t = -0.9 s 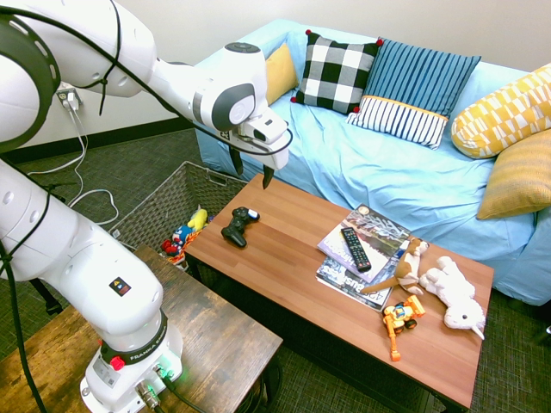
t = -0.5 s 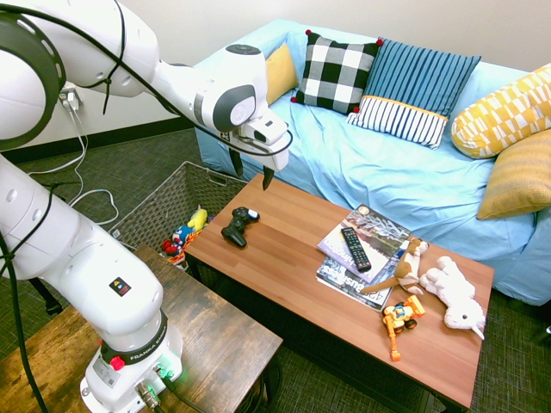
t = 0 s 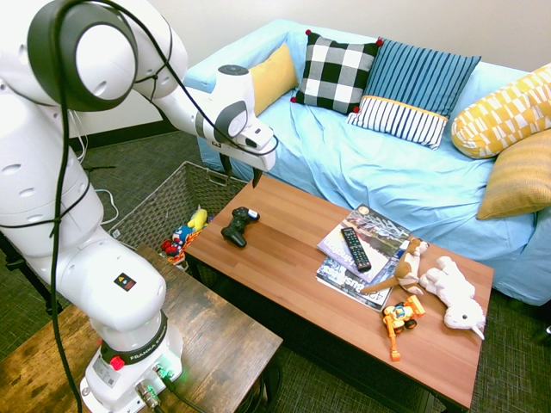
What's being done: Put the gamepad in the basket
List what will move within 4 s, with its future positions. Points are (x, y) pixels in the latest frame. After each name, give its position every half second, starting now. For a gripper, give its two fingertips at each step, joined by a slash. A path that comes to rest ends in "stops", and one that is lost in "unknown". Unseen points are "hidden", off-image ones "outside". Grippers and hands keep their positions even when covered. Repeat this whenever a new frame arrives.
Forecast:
black gamepad: (239, 225) (239, 225) (239, 225) (239, 225) (239, 225) (239, 225) (237, 216) (223, 200) (195, 180)
gripper: (255, 183)/(233, 173) (250, 205)/(230, 196) (249, 221)/(229, 213) (250, 228)/(231, 221) (249, 228)/(230, 220) (249, 228)/(231, 220) (248, 227)/(236, 222) (233, 198)/(221, 194) (192, 186)/(180, 183)

